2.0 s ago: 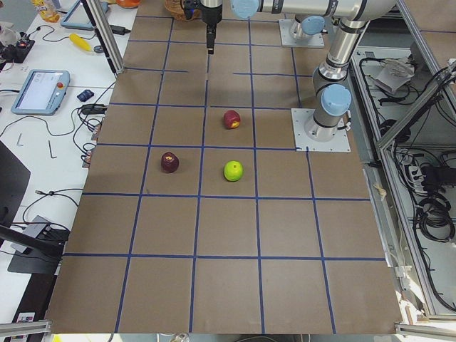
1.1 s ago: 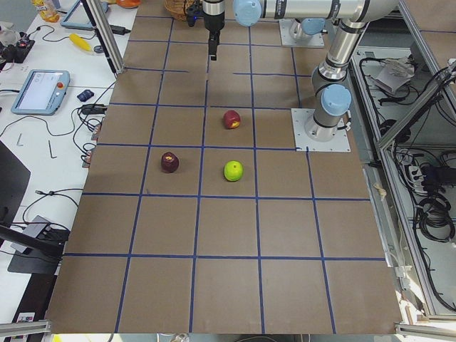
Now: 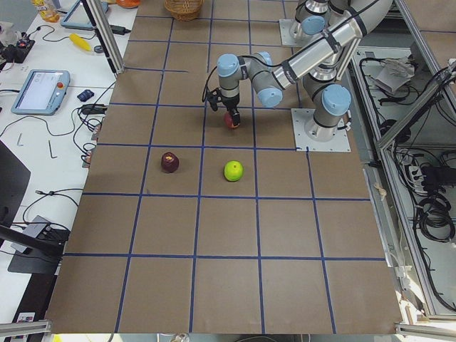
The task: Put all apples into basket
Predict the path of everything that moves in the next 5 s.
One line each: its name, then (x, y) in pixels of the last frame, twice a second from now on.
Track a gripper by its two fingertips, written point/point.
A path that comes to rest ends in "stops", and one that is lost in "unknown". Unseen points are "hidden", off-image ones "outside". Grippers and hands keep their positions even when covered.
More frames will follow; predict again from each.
red-yellow apple: (232, 120) (230, 118) (228, 117) (230, 116) (232, 113) (223, 94) (217, 75) (214, 65) stops
robot's left gripper: (235, 125)/(229, 111) (234, 127)/(228, 113) (232, 124)/(226, 109) (231, 122)/(225, 108) (229, 122)/(225, 111) (221, 106)/(216, 96) (216, 76)/(211, 66) (213, 72)/(209, 63) (210, 73)/(205, 60) (209, 85)/(206, 71) (222, 124)/(221, 109)
robot's right gripper: outside outside outside outside outside outside outside outside (216, 2)/outside (212, 17)/(214, 9) (206, 48)/(210, 39)

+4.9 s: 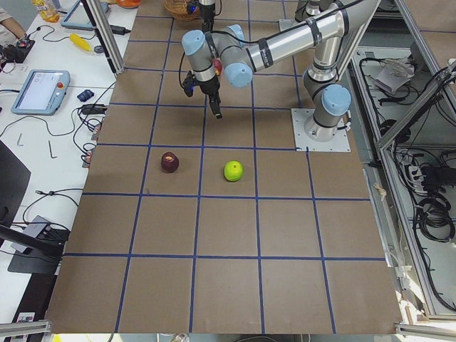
green apple: (233, 171) (233, 171) (233, 170) (229, 164) (226, 157) (220, 118) (213, 76) (211, 65) stops
robot's left gripper: (219, 116)/(218, 103) (229, 159)/(231, 142) (234, 174)/(236, 157) (235, 179)/(237, 162) (228, 167)/(230, 152) (221, 123)/(220, 109) (217, 77)/(213, 65) (215, 70)/(213, 59) (212, 72)/(210, 59) (202, 85)/(202, 70) (183, 123)/(185, 106)
robot's right gripper: (206, 43)/(210, 35) (208, 61)/(212, 52) (211, 70)/(214, 61) (213, 73)/(215, 65) (211, 67)/(213, 60) (203, 25)/(206, 18) outside outside outside stops

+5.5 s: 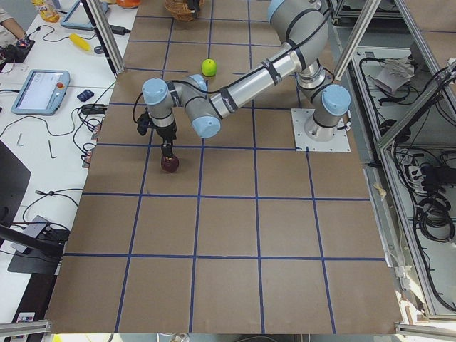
green apple: (209, 68) (209, 68) (209, 68) hidden hidden hidden hidden hidden hidden (187, 1) (187, 2)
dark red apple: (170, 162) (170, 162) (171, 160) (185, 135) (196, 112) (204, 92) (212, 73) (214, 68) stops
robot's left gripper: (171, 157)/(174, 140) (167, 168)/(171, 151) (168, 167)/(172, 154) (179, 148)/(181, 135) (200, 111)/(200, 99) (210, 79)/(210, 69) (214, 72)/(213, 61) (214, 61)/(214, 48) (223, 58)/(224, 44) stops
robot's right gripper: (195, 18)/(198, 12) (201, 50)/(206, 43) (207, 65)/(213, 57) (208, 74)/(213, 65) (202, 67)/(206, 60) (189, 28)/(195, 21) outside outside (188, 2)/outside stops

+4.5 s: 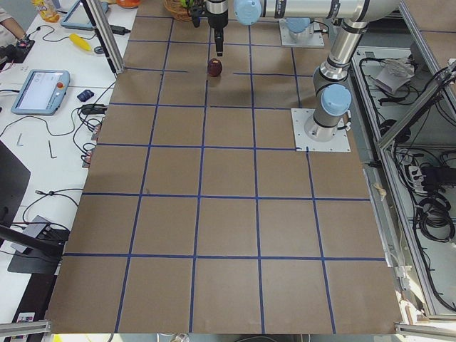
dark red apple: (214, 68) (214, 68) (214, 68) (214, 68) (214, 68) (214, 68) (214, 68) (210, 62) (205, 54) hidden hidden
robot's right gripper: (187, 5)/outside (188, 3)/outside outside (192, 21)/(193, 12) (207, 50)/(210, 41) (213, 63)/(216, 54) (215, 71)/(217, 62) (210, 76)/(212, 68) (202, 64)/(205, 57) (188, 13)/(193, 6) outside

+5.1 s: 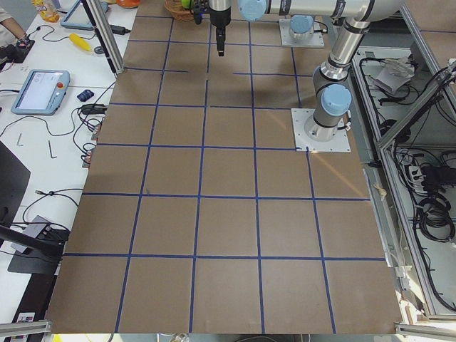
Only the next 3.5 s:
robot's right gripper: outside (185, 4)/outside (185, 9)/(187, 2) (185, 3)/outside outside outside outside outside

